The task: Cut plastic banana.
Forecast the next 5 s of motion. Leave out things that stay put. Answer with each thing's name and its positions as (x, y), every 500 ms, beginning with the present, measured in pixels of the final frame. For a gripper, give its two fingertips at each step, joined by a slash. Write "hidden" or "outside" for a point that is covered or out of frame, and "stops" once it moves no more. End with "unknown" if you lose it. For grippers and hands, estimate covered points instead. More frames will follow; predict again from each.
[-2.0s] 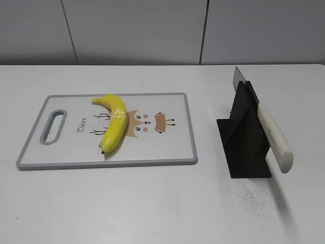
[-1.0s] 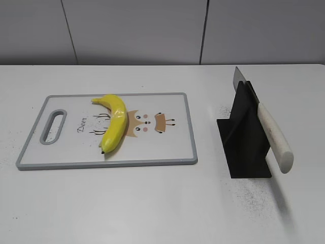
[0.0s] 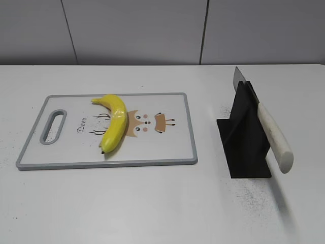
white-handled kitchen knife: (261, 117) (261, 117) (261, 117) (261, 117) (261, 117) (262, 117) (265, 116) (270, 87) (281, 36) (282, 5) (235, 0)
robot's right gripper: outside outside outside outside (285, 134)/(324, 131) (258, 145)/(293, 142) (270, 147)/(280, 147) (274, 111)/(285, 111) (295, 46)/(307, 46) (302, 6)/(313, 6) outside

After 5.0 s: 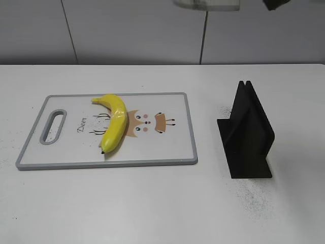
white-handled kitchen knife: (231, 0) (188, 43) (161, 52) (133, 60) (119, 65) (119, 65) (126, 81) (135, 97) (133, 86) (132, 75) (133, 72)
robot's left gripper: outside outside (21, 20)/(31, 46) (72, 39)/(72, 66) (76, 57)/(76, 77) (76, 71)/(76, 72) (84, 74)/(84, 74) (104, 112)/(104, 112) (104, 109)/(104, 109) (94, 79)/(94, 79) (90, 69)/(90, 69)
robot's right gripper: outside (221, 45)/(225, 39) (186, 64)/(186, 58) (162, 66)/(162, 61) (160, 72)/(160, 66) (159, 74)/(159, 69) (166, 77)/(165, 71) (176, 118)/(175, 113) (176, 117)/(176, 112) (178, 87)/(178, 81) (179, 81)/(178, 75)

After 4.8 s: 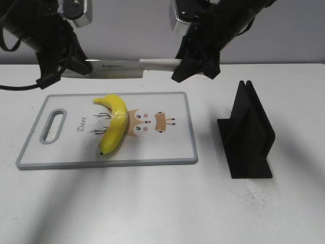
white-handled kitchen knife: (132, 69) (136, 77) (141, 85) (159, 55) (194, 21) (226, 35) (259, 49) (276, 68) (282, 89) (276, 102) (275, 114)
robot's left gripper: (90, 69)/(90, 69) (90, 59)/(89, 76) (88, 20)/(93, 54) outside/(64, 15) outside/(1, 37) outside outside outside outside stops
robot's right gripper: (179, 80)/(178, 75) (184, 84)/(183, 78) (185, 85)/(184, 79) (188, 60)/(189, 56) (212, 34)/(218, 32) (238, 68)/(245, 67) (272, 62)/(281, 62) (303, 92)/(314, 93) (300, 109)/(311, 110) (286, 121)/(296, 122) (279, 132)/(290, 133)

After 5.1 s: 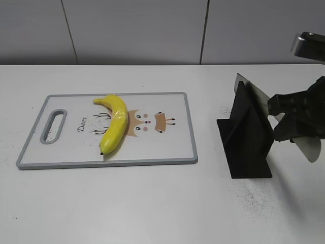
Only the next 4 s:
white-handled kitchen knife: (275, 116) (271, 123) (268, 130) stops
robot's right gripper: (279, 135)/(289, 136) (268, 139)/(295, 142) (265, 122)/(300, 120) outside outside outside outside stops

